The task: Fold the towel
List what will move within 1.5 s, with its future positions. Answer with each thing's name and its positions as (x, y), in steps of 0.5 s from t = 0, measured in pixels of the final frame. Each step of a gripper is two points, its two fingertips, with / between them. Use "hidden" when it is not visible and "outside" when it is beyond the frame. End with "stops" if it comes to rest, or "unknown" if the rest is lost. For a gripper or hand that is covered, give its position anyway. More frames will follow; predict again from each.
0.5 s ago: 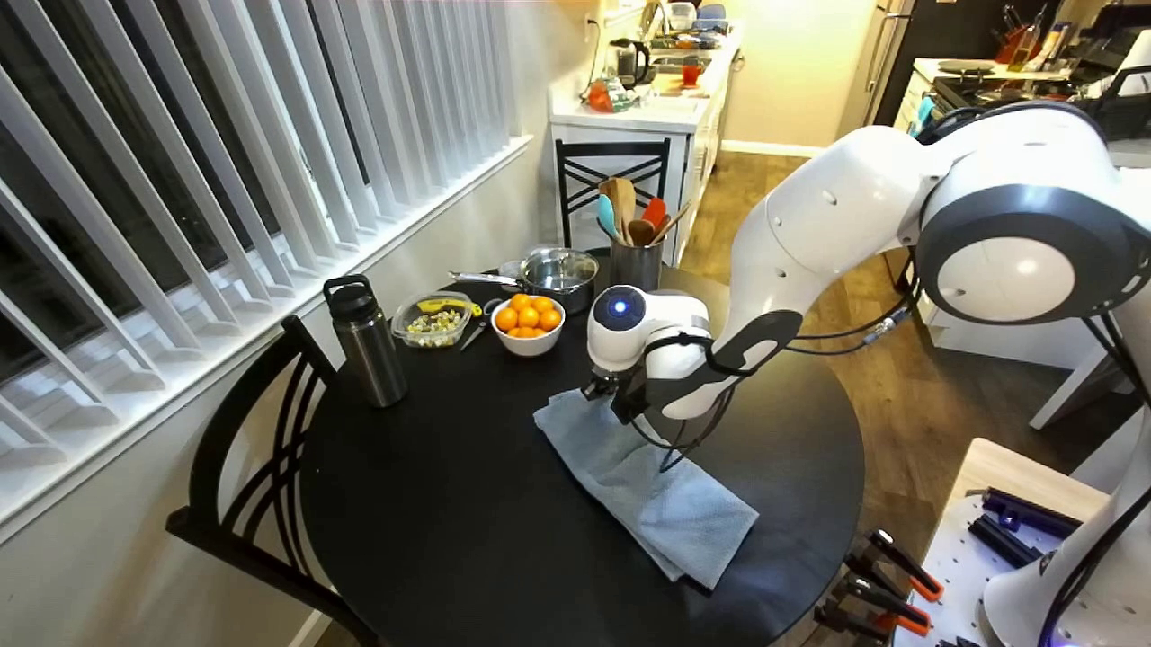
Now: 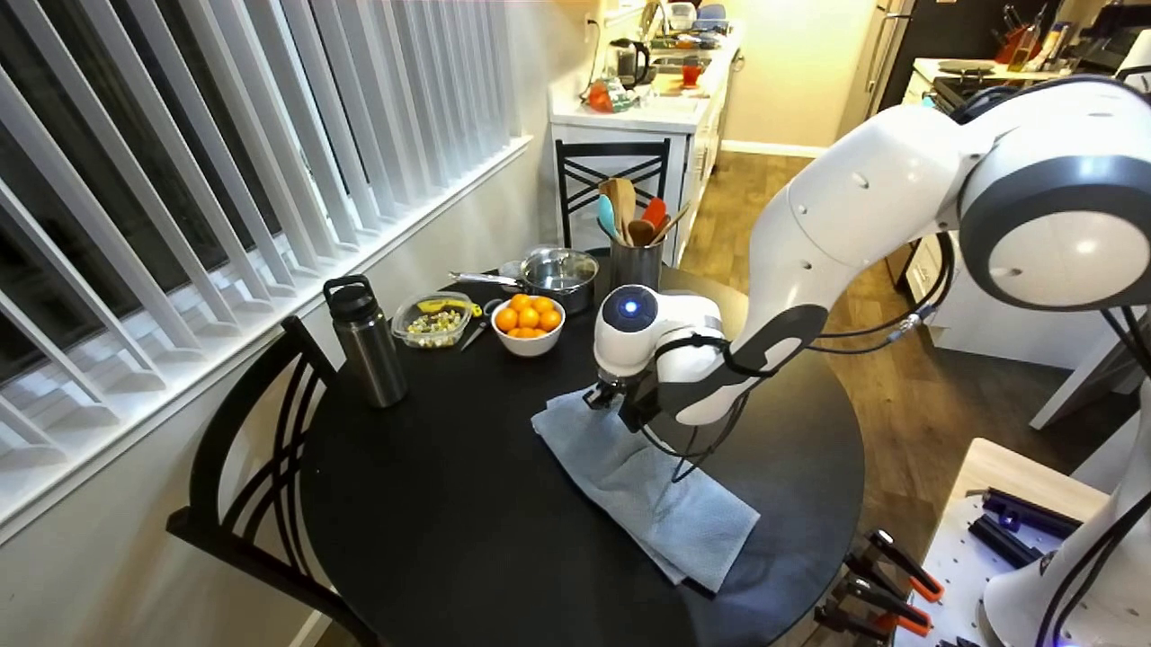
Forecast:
gripper: (620, 391)/(606, 402) (659, 389)/(625, 414) (699, 417)/(659, 449) (707, 401)/(666, 432)

